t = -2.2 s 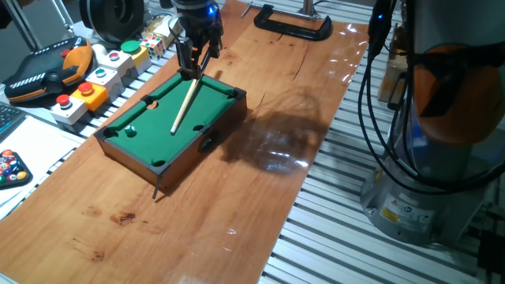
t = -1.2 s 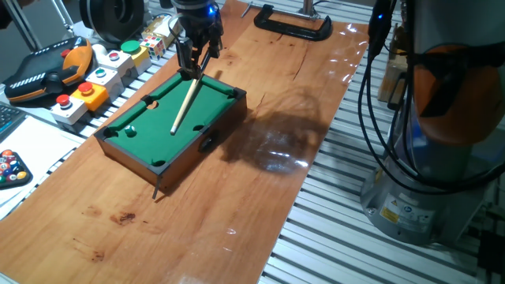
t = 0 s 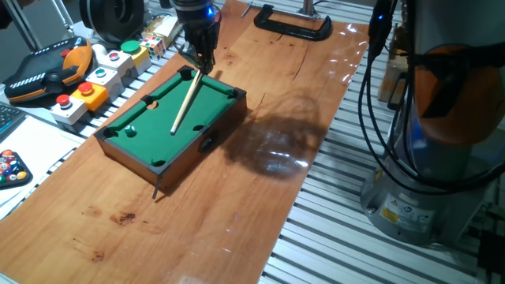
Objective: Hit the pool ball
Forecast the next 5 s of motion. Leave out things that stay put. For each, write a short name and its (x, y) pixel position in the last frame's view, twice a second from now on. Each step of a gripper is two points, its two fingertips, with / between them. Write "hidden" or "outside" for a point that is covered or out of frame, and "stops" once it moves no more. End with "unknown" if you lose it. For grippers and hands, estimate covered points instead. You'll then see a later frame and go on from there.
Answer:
gripper: (206, 71)/(208, 70) (207, 71)/(207, 71) (204, 73)/(205, 72) (204, 74)/(204, 74) (207, 76)/(207, 76) (210, 75)/(210, 75) (208, 78)/(208, 78) (206, 81)/(206, 81) (205, 78)/(205, 78) stops

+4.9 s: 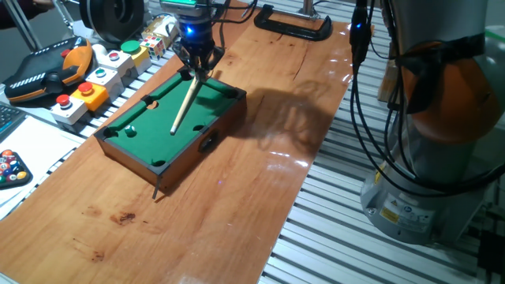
gripper: (202, 79)/(202, 79) (202, 79)/(202, 79) (202, 79)/(202, 79) (202, 79)/(202, 79) (201, 76)/(201, 76) (198, 74)/(198, 74) (191, 73)/(204, 74) (183, 73)/(208, 75) (182, 75)/(206, 77) (184, 76)/(206, 79) (185, 79)/(205, 81)

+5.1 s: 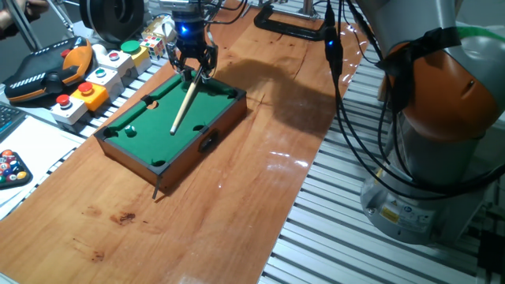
gripper: (185, 79)/(204, 81) (186, 82)/(203, 83) (187, 84)/(201, 86) (188, 86)/(201, 87) (189, 86)/(201, 87) (190, 86)/(200, 87) (192, 85)/(197, 85) (194, 75)/(199, 76) stops

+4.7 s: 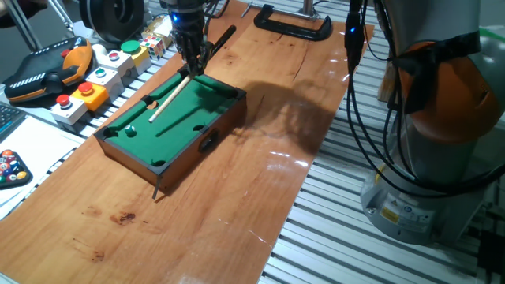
wooden cue stick with black handle: (194, 73) (194, 74) (194, 75) (196, 77) (197, 81) (198, 85) (199, 88) (199, 91) (199, 93) stops
gripper: (194, 71)/(198, 73) (194, 73)/(197, 75) (195, 74)/(197, 77) (196, 76)/(199, 79) (197, 80)/(199, 83) (197, 84)/(199, 88) (198, 87)/(200, 91) (198, 90)/(199, 94) (198, 92)/(200, 96) (199, 94)/(200, 98) (200, 97)/(200, 101)

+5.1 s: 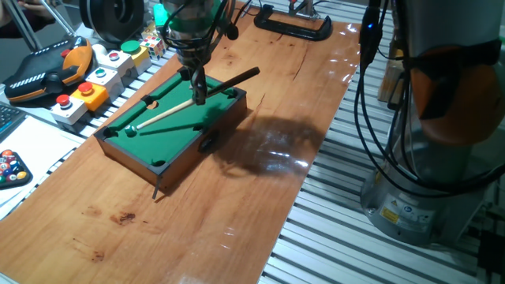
green and white pool ball: (130, 131) (130, 131) (130, 131) (130, 131) (130, 131) (126, 131) (120, 132) hidden hidden hidden hidden

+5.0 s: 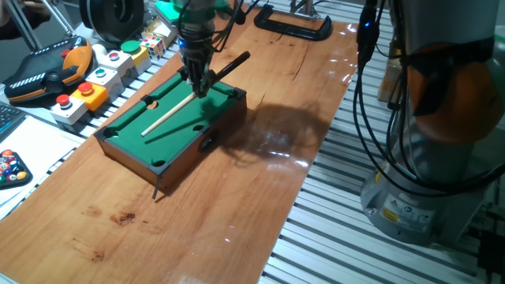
wooden cue stick with black handle: (197, 93) (196, 95) (195, 96) (194, 97) (192, 98) (190, 100) (189, 101) (189, 107) stops
gripper: (198, 91)/(201, 94) (197, 93)/(200, 95) (196, 94)/(199, 97) (194, 94)/(198, 96) (192, 95)/(196, 97) (191, 97)/(194, 99) (190, 99)/(194, 101) (188, 97)/(196, 101) (193, 84)/(197, 86) (201, 70)/(202, 70) (204, 69)/(204, 69)

